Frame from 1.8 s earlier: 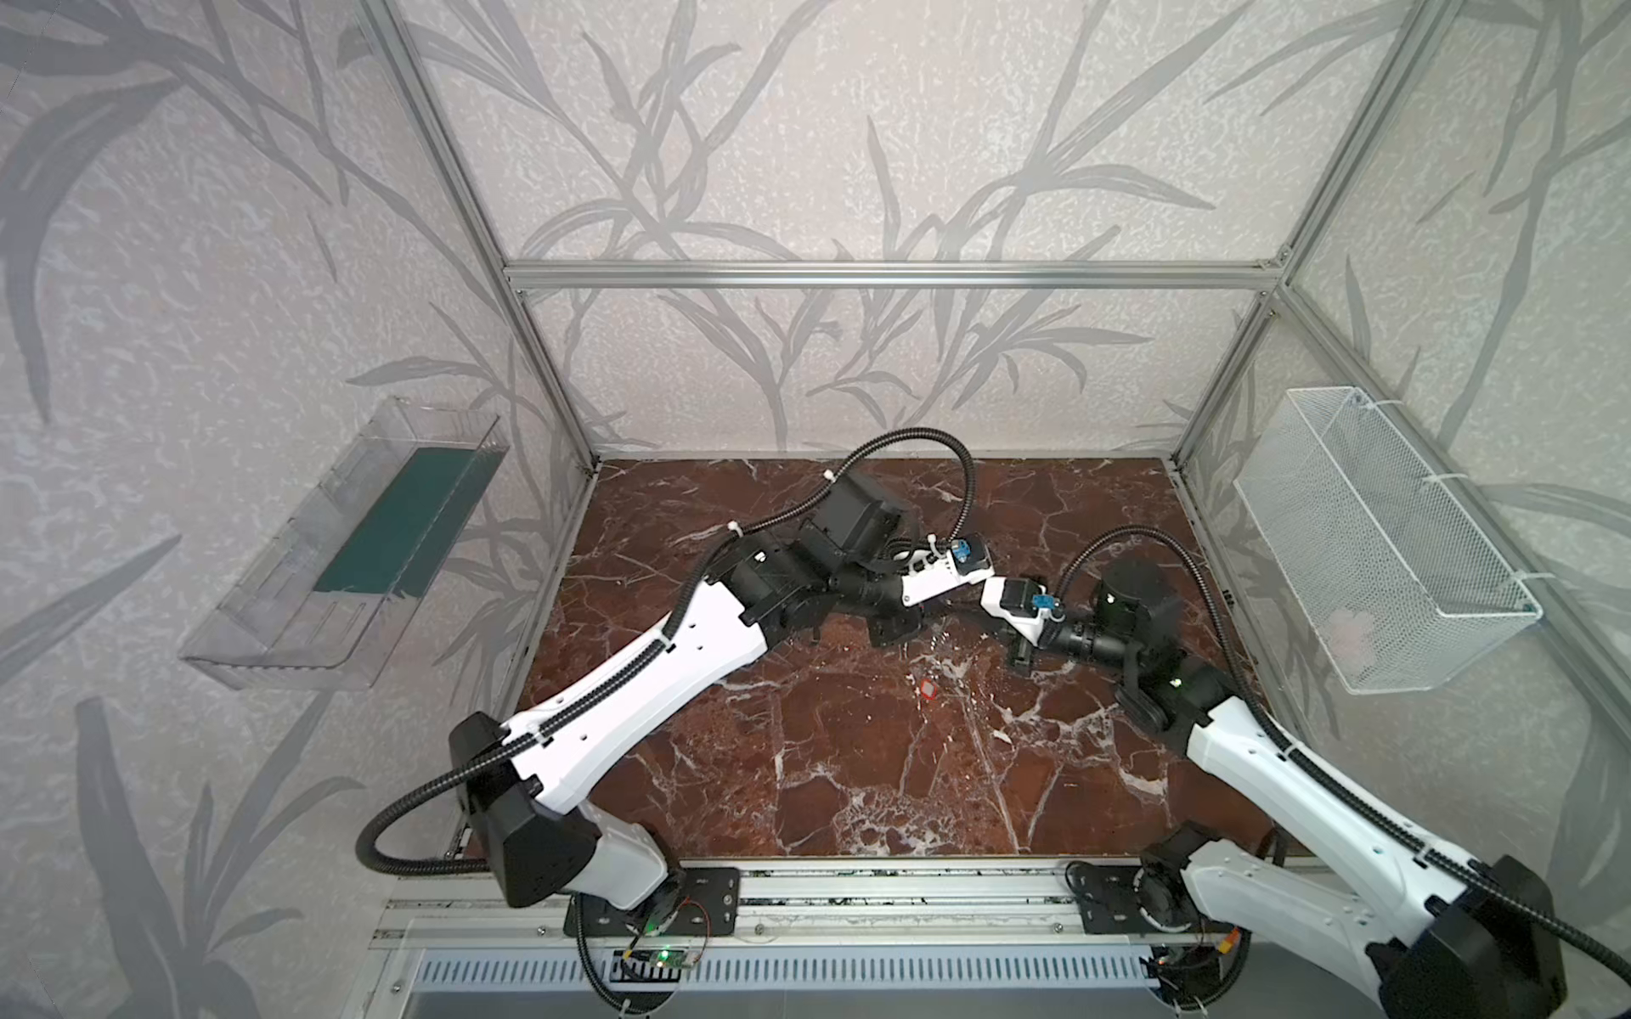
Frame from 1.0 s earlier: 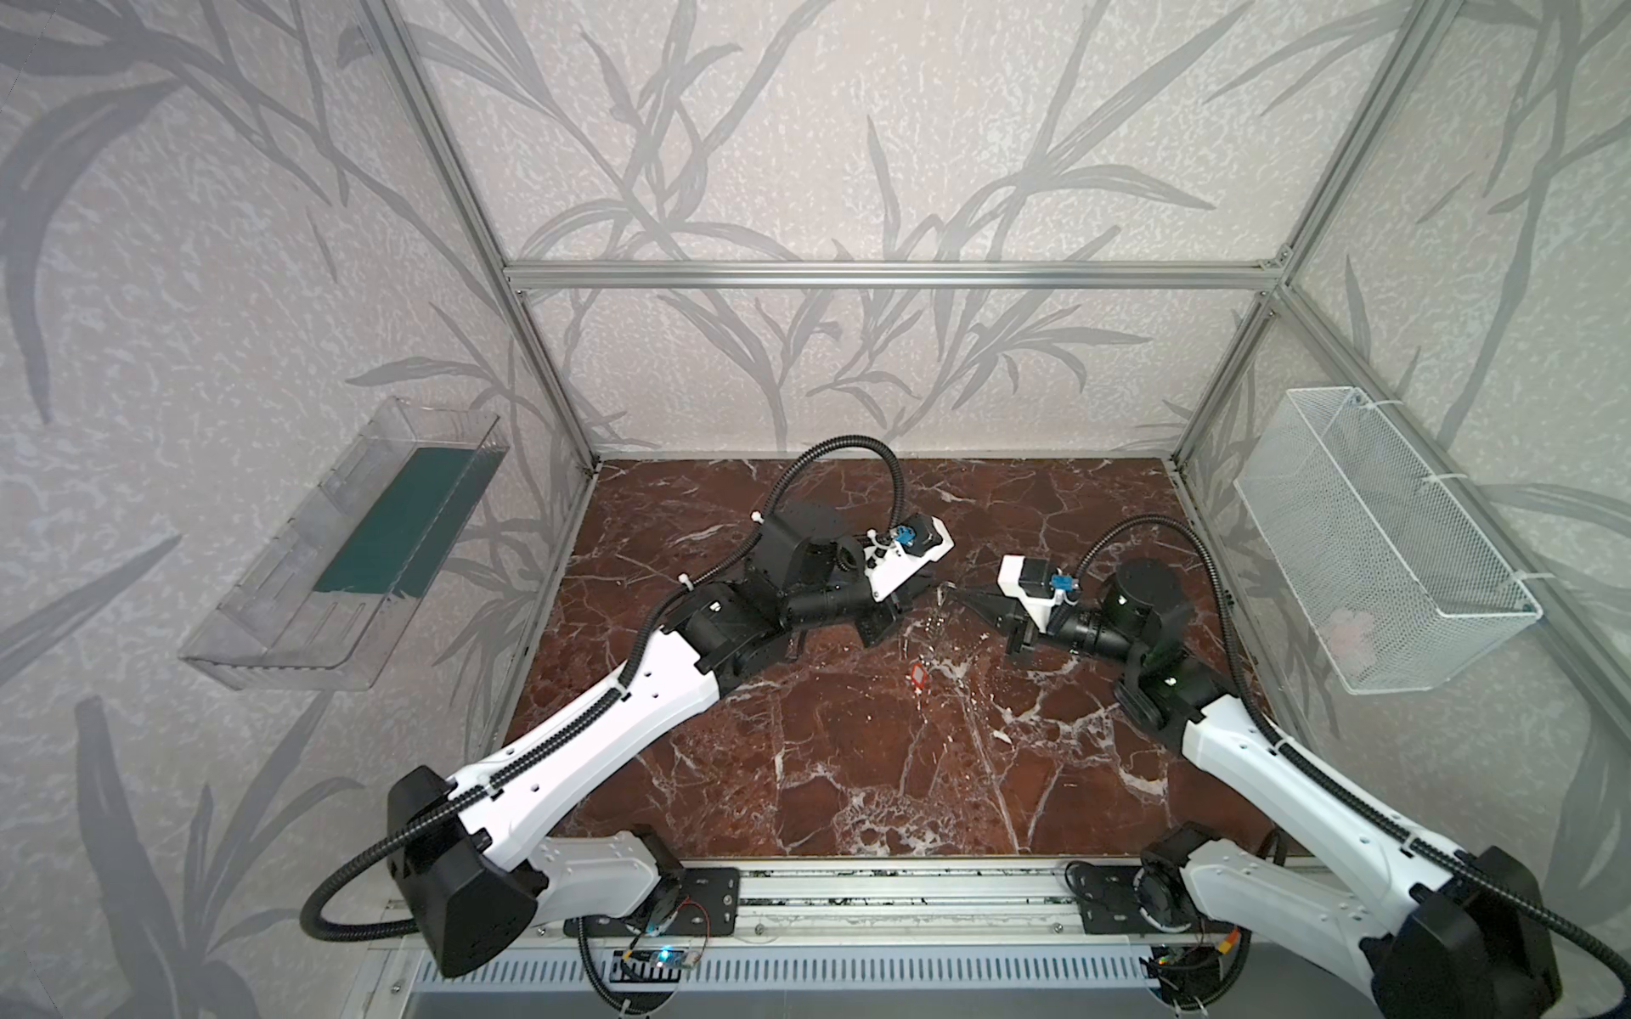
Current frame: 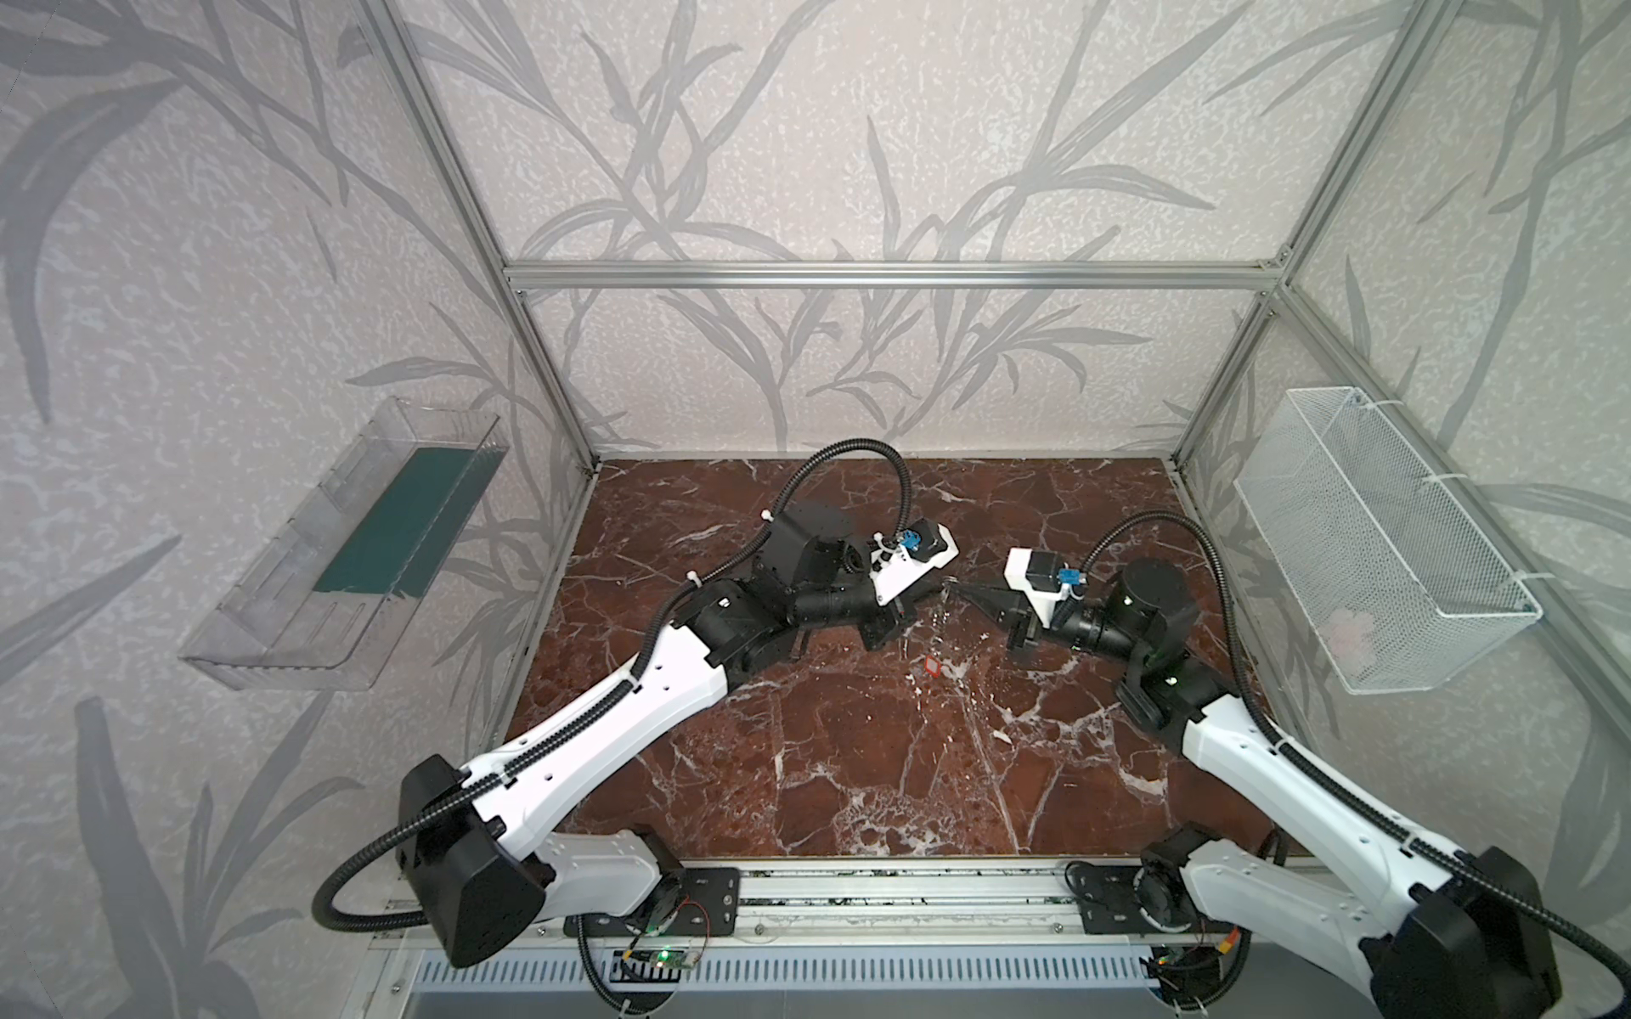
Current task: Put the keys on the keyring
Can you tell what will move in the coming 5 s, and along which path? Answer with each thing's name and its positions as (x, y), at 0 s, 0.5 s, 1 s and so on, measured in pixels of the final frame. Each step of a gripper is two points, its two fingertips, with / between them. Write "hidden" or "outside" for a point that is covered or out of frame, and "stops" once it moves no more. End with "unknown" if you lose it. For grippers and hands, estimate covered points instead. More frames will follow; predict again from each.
right gripper: (953, 583)/(951, 591) (955, 583)/(952, 591) (956, 586)/(953, 594) (966, 589)/(963, 598) (991, 591)/(986, 601) (973, 594)/(969, 604) (958, 596)/(956, 606) (958, 592)/(955, 602) (957, 582)/(954, 591) (956, 573)/(953, 580) (960, 560)/(957, 568)

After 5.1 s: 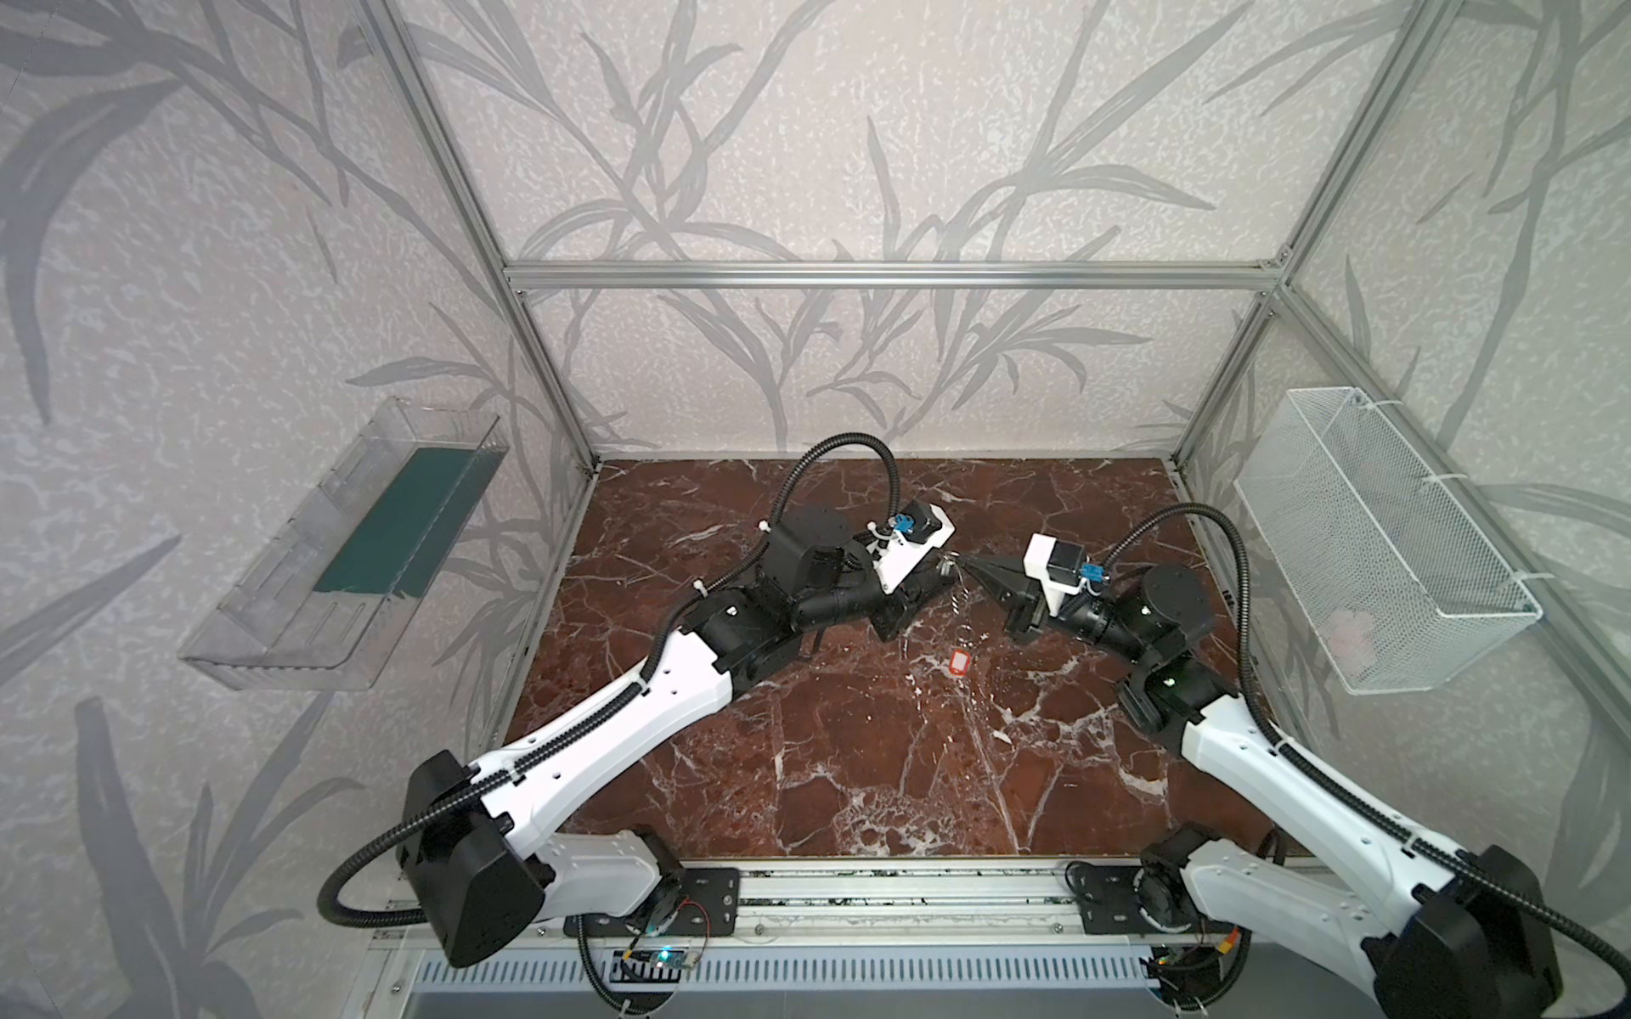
key with red tag: (958, 662) (922, 639) (975, 629) hidden (930, 645) (943, 657) (930, 649) (930, 654) (934, 664) (922, 655) (917, 652)

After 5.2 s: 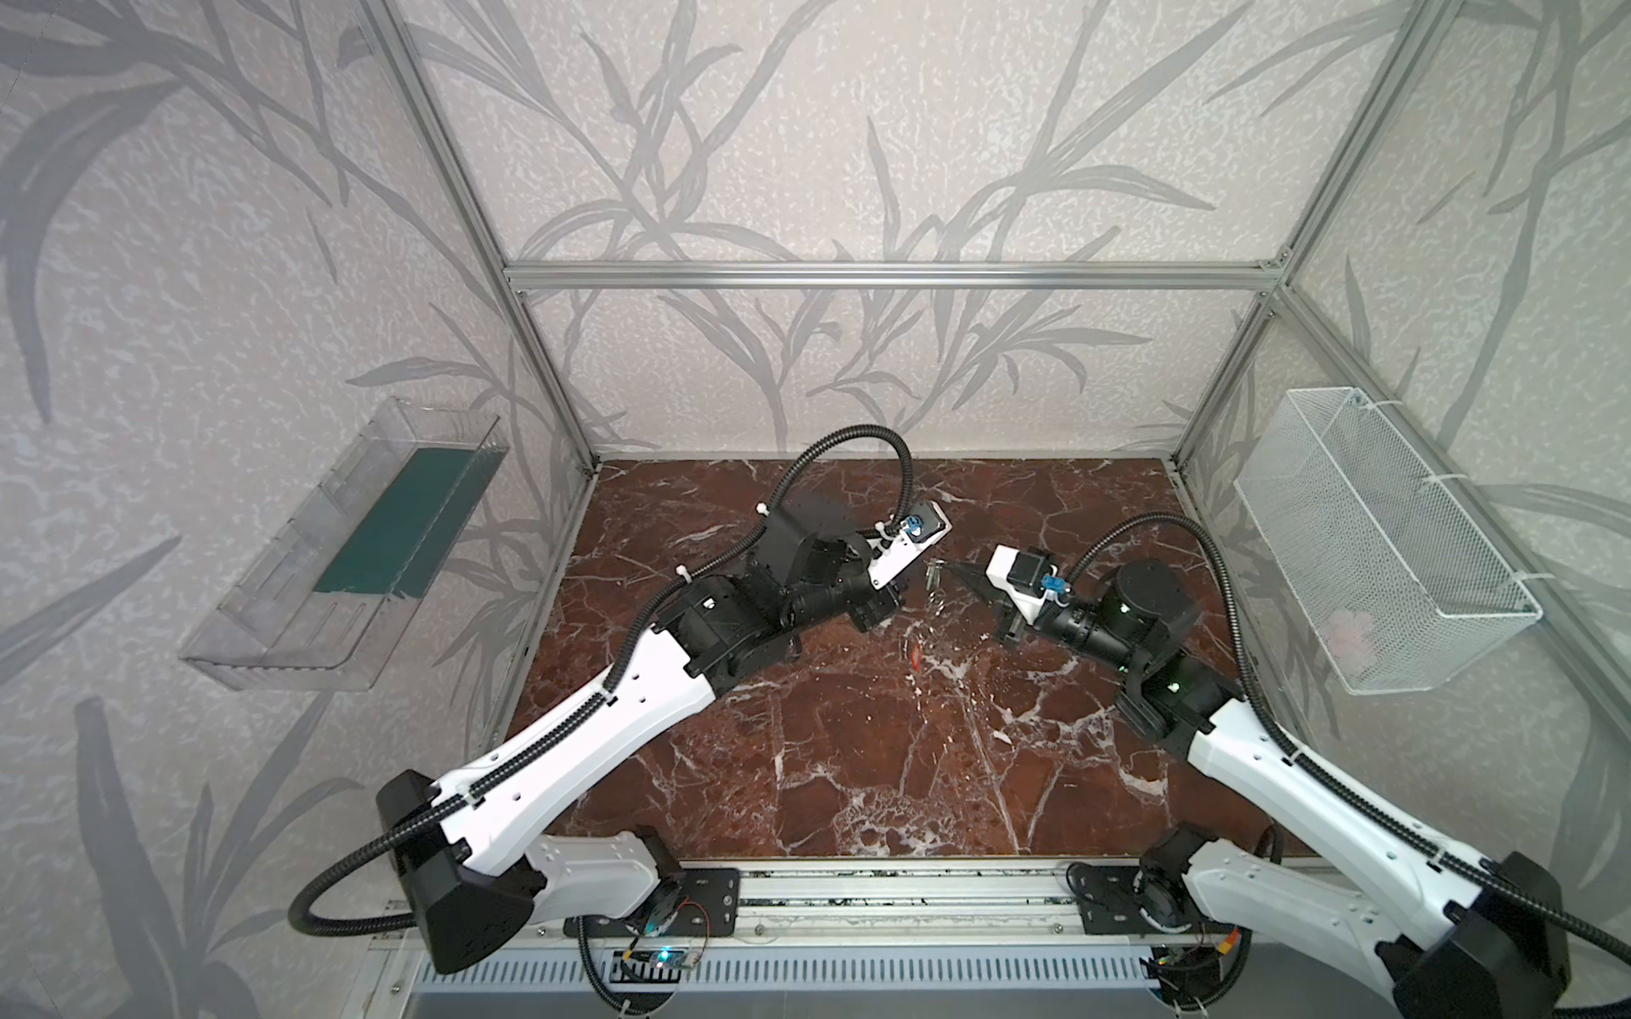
metal keyring plate with rings: (933, 588) (935, 580) (944, 576) (951, 571) (957, 564) stops
key with red tag: (920, 655) (917, 644) (936, 644) hidden hidden hidden (958, 611) (945, 612) (922, 614) (916, 634) (942, 626)
left gripper: (928, 560)/(933, 568) (933, 555)/(938, 564) (941, 553)/(947, 563) (950, 557)/(955, 567) (957, 563)/(964, 575) (964, 569)/(972, 582) (956, 556)/(963, 569) (926, 550)/(934, 562) (884, 553)/(894, 566) (925, 557)/(933, 570) (941, 552)/(949, 564)
right gripper: (953, 560)/(948, 568) (954, 553)/(949, 560) (952, 544)/(948, 552) (954, 535)/(952, 542) (961, 526)/(958, 533) stops

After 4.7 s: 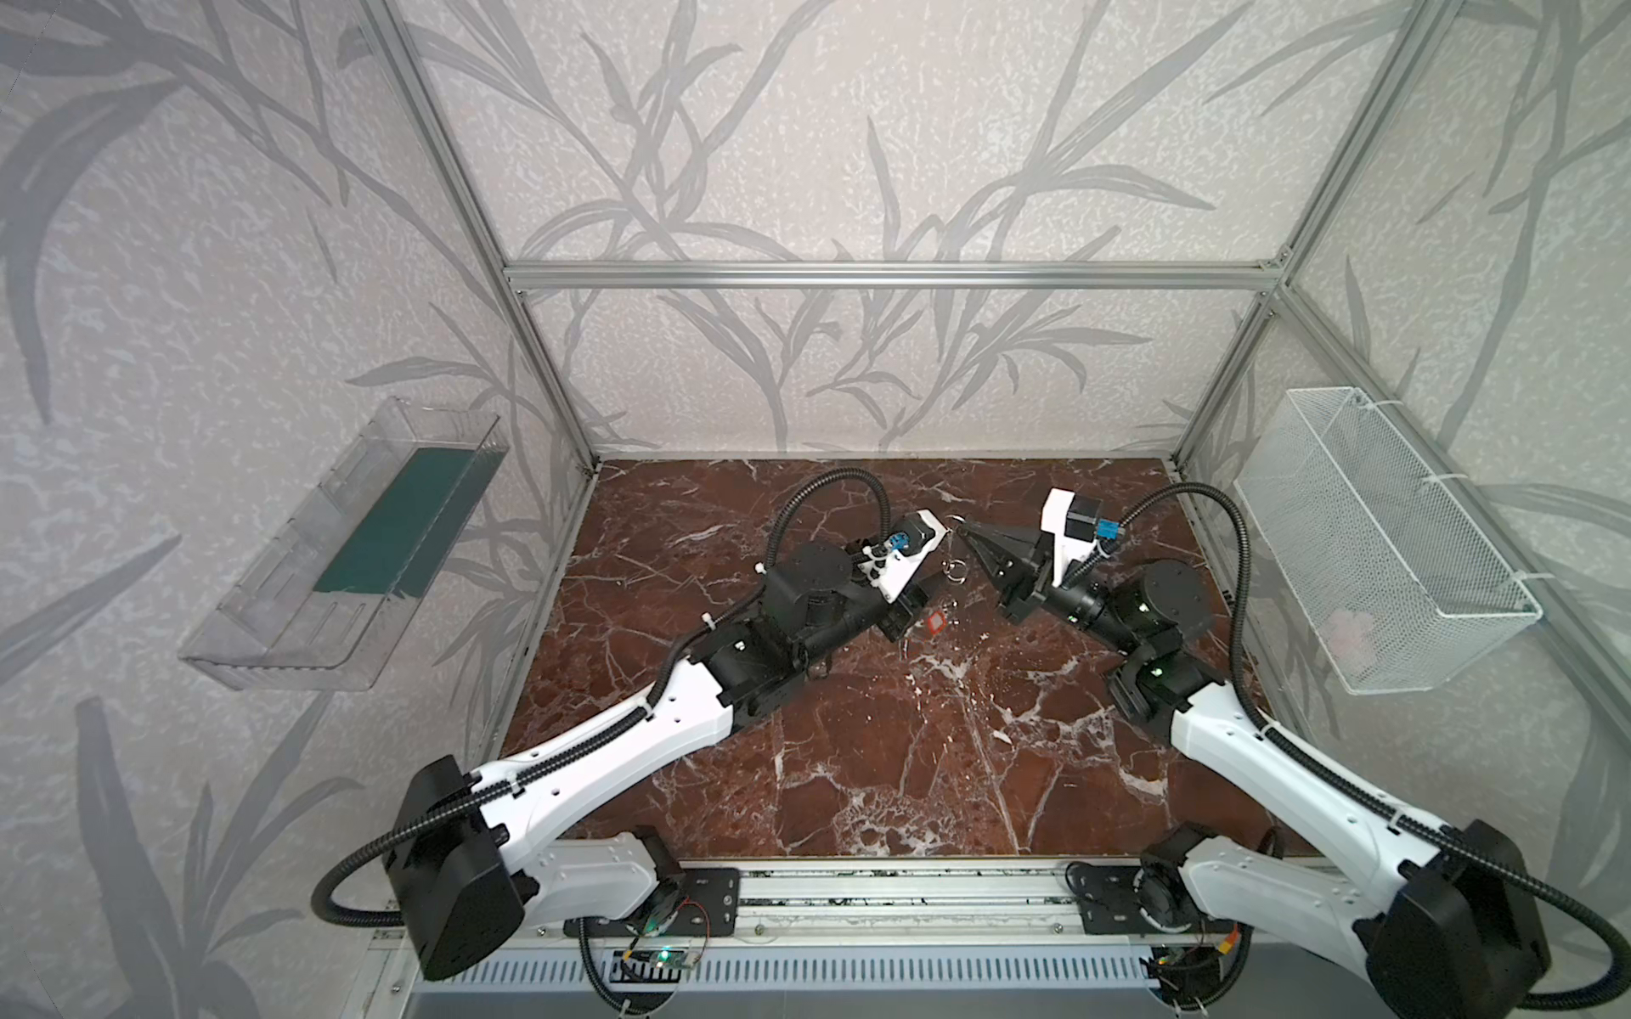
metal keyring plate with rings: (951, 558) (952, 558) (950, 558) (948, 556) (953, 558) (958, 560) (957, 560) (950, 562) (951, 578) (949, 598) (936, 611)
key with red tag: (933, 619) (947, 629) (936, 628) (924, 624) (941, 631) (958, 635) (969, 625) (945, 630) (936, 656) (949, 670) (943, 670)
left gripper: (935, 558)/(943, 571) (944, 549)/(952, 560) (946, 545)/(954, 555) (938, 551)/(946, 561) (943, 551)/(951, 562) (951, 547)/(958, 558) (949, 545)/(957, 555) (941, 552)/(949, 562) (941, 565)/(947, 575) (942, 578)/(946, 588) (935, 592)/(937, 602)
right gripper: (958, 520)/(956, 527) (960, 520)/(957, 527) (961, 520)/(958, 527) (963, 520)/(960, 527) (963, 521)/(961, 529) (963, 522)/(961, 530) (960, 522)/(958, 530) (957, 524)/(954, 531) (964, 537)/(961, 546) (976, 554)/(971, 567) (986, 567)/(976, 583)

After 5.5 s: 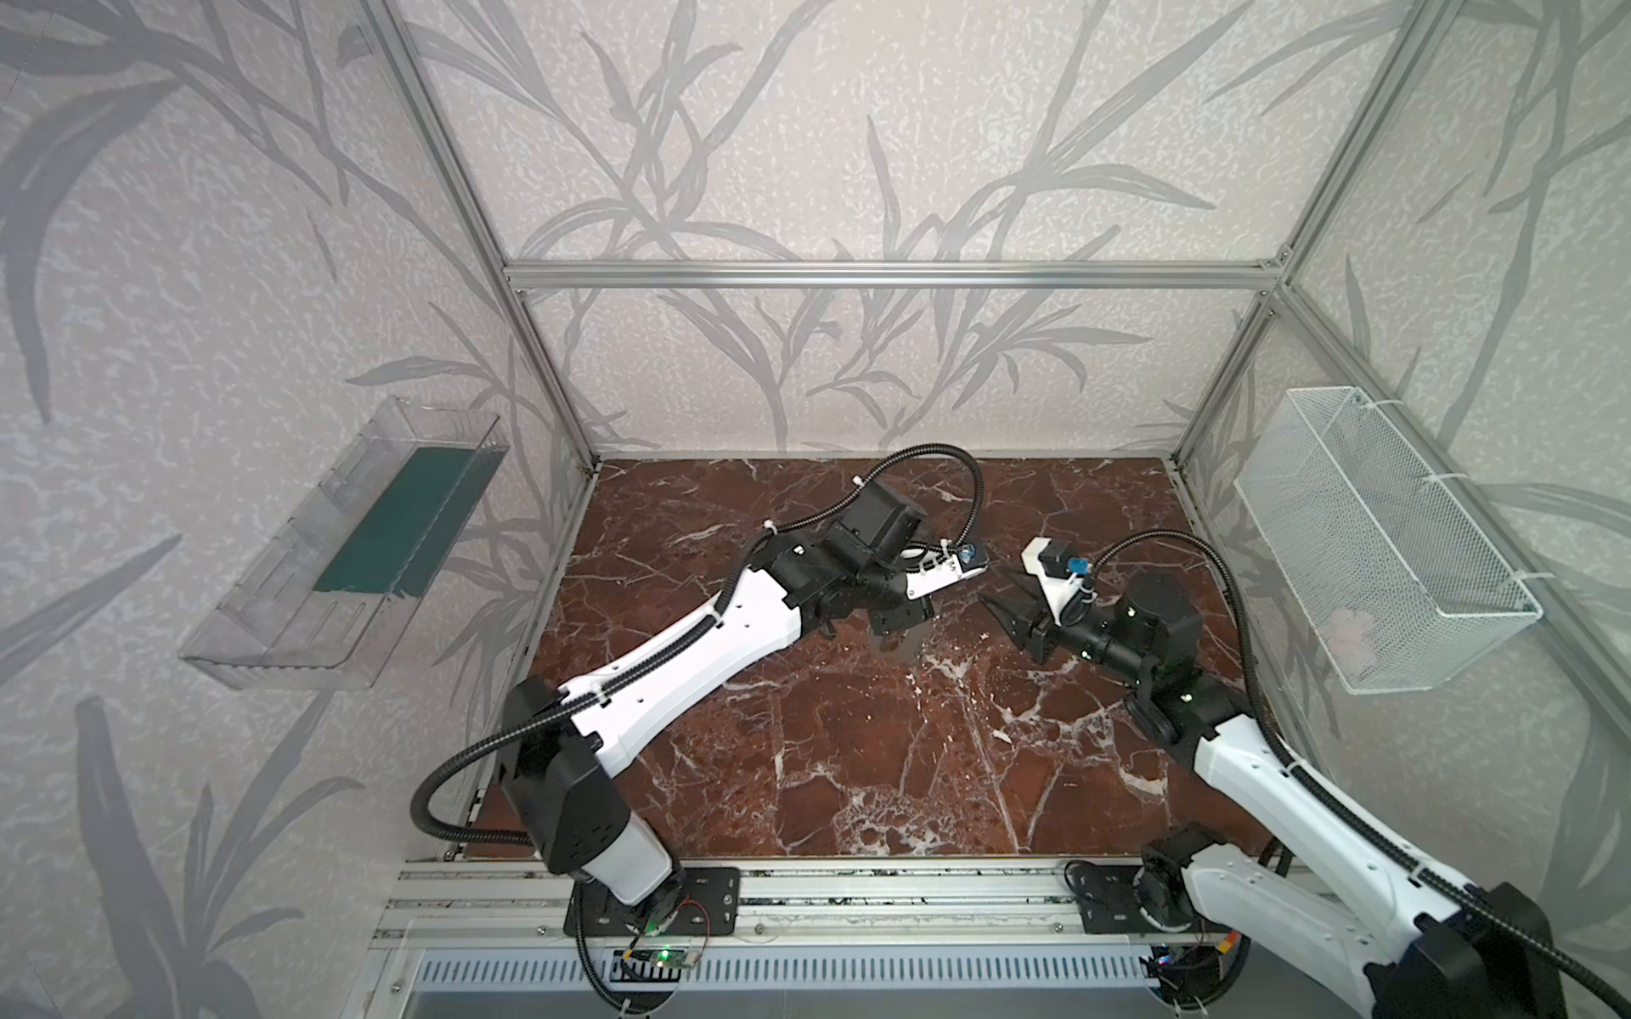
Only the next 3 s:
key with red tag: (935, 670) (965, 665) (991, 666) stops
left gripper: (928, 606)/(928, 616) (958, 606)/(956, 616) (946, 631)/(942, 642) (890, 653)/(888, 669) (788, 629)/(788, 655) (725, 607)/(725, 636) (719, 601)/(719, 629)
right gripper: (996, 581)/(981, 601) (1036, 584)/(1034, 608) (1054, 595)/(1060, 621) (1042, 609)/(1051, 636) (1035, 614)/(1042, 642) stops

